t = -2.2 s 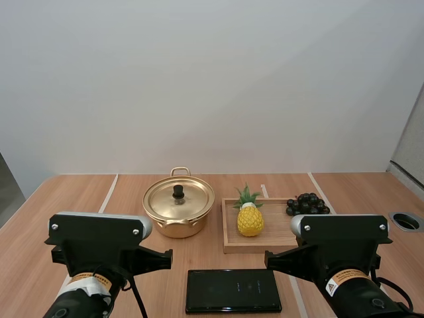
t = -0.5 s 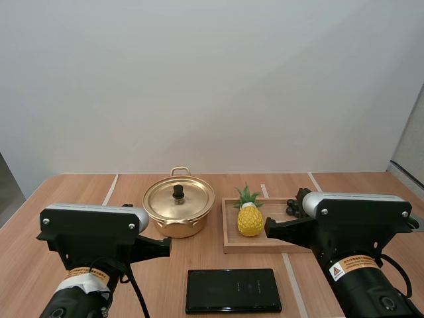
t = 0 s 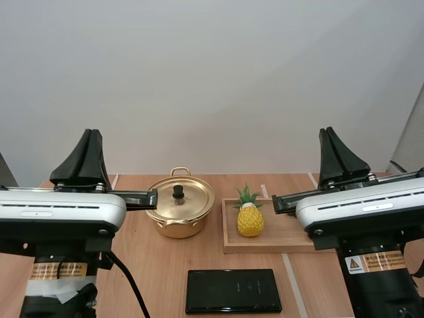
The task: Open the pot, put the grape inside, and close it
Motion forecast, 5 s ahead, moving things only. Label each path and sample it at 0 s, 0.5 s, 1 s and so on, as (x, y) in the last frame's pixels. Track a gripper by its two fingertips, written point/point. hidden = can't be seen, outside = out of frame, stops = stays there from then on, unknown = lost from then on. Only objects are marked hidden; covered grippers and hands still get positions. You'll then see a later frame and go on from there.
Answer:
robot's left gripper: (93, 135)/(93, 135) (30, 6)/(31, 6) outside outside (132, 47)/(133, 47) (146, 105)/(146, 105) (147, 115)/(148, 115) (131, 120)/(164, 125) (146, 122)/(177, 130) (159, 156)/(187, 161) (163, 166)/(188, 175)
robot's right gripper: (329, 133)/(329, 133) (394, 3)/(394, 3) outside (362, 16)/(362, 16) (348, 81)/(348, 81) (337, 153)/(337, 153) (337, 162)/(337, 162) (326, 159)/(365, 155) (322, 157)/(362, 153) (312, 159)/(352, 158) (312, 159)/(351, 159)

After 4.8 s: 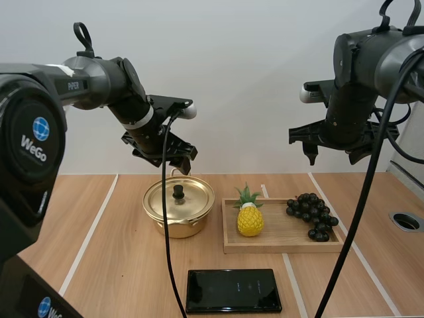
gold pot lid with black knob: (179, 198) (179, 198) (179, 198) (179, 198) (179, 198) (179, 191) (176, 148) (161, 76) (136, 0) hidden hidden
robot's left gripper: (162, 164)/(188, 171) (164, 172)/(188, 181) (167, 182)/(189, 191) (170, 185)/(192, 193) (176, 186)/(185, 189) (177, 186)/(186, 189) (176, 144)/(186, 147) (154, 60)/(168, 63) outside outside outside
robot's right gripper: (312, 159)/(352, 159) (312, 159)/(351, 159) (312, 159)/(351, 159) (312, 159)/(351, 159) (313, 160)/(352, 159) (313, 163)/(352, 161) (313, 162)/(352, 160) (305, 160)/(343, 158) (298, 159)/(335, 158) (297, 181)/(332, 180) (300, 199)/(334, 197)

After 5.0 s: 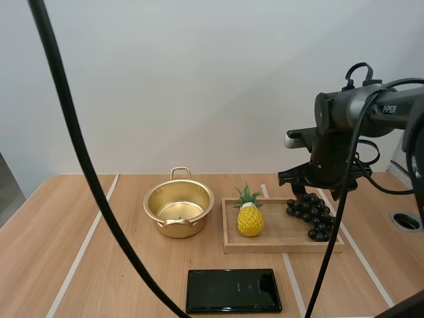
bunch of dark grapes: (313, 215) (313, 215) (313, 215) (313, 216) (315, 203) (321, 169) (322, 130) (293, 98) (229, 79) (176, 114) (170, 165)
robot's right gripper: (300, 199)/(334, 197) (298, 206)/(329, 202) (298, 211)/(328, 205) (299, 217)/(324, 211) (304, 214)/(325, 210) (311, 167)/(332, 164) (315, 117)/(337, 116) (295, 80)/(316, 80) (227, 67)/(243, 67) (171, 109)/(184, 100) (161, 164)/(172, 153)

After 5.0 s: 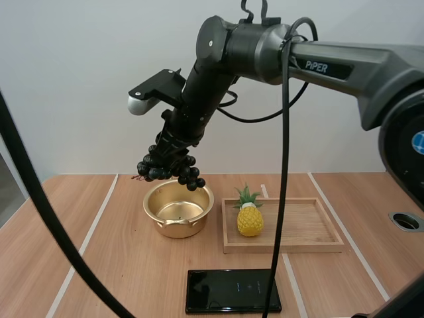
bunch of dark grapes: (170, 165) (172, 186) (175, 199) (177, 201) (180, 204) stops
robot's right gripper: (161, 164)/(172, 153) (160, 184)/(170, 174) (175, 199)/(184, 188) (177, 201)/(185, 191) (176, 206)/(184, 197) (170, 211)/(188, 194) (169, 205)/(188, 188) (171, 140)/(194, 123) (233, 47)/(268, 35) (294, 4)/outside (318, 23)/(338, 21)

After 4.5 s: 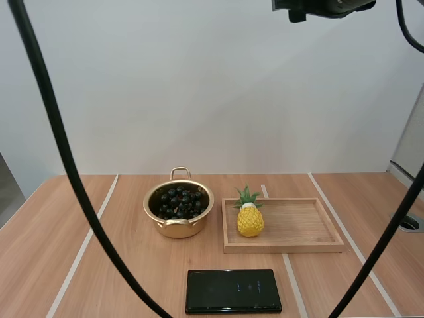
gold pot lid with black knob: hidden hidden (136, 31) (151, 82) (160, 139) (168, 163) (173, 181) (176, 193) (176, 197) stops
robot's left gripper: outside outside outside (145, 62)/(160, 65) (157, 123)/(169, 126) (162, 147)/(173, 150) (172, 167)/(182, 169) (174, 183)/(184, 185) (174, 182)/(183, 184) (174, 184)/(184, 187) (175, 189)/(185, 191)
robot's right gripper: (294, 4)/outside (318, 23)/(338, 21) (333, 33)/(333, 33) (335, 35)/(335, 35) (335, 35)/(335, 35) (334, 39)/(334, 39) stops

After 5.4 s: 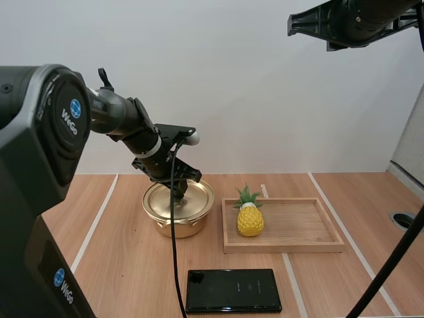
robot's left gripper: (175, 189)/(185, 191) (174, 189)/(186, 192) (166, 173)/(191, 180) (159, 112)/(187, 118) (147, 9)/(167, 15) outside outside outside outside outside (74, 93)/(74, 93)
robot's right gripper: (332, 42)/(332, 42) (332, 42)/(332, 42) (332, 42)/(332, 42) (332, 42)/(332, 42) (332, 42)/(332, 42) (337, 7)/(337, 7) outside outside outside outside (344, 121)/(344, 121)

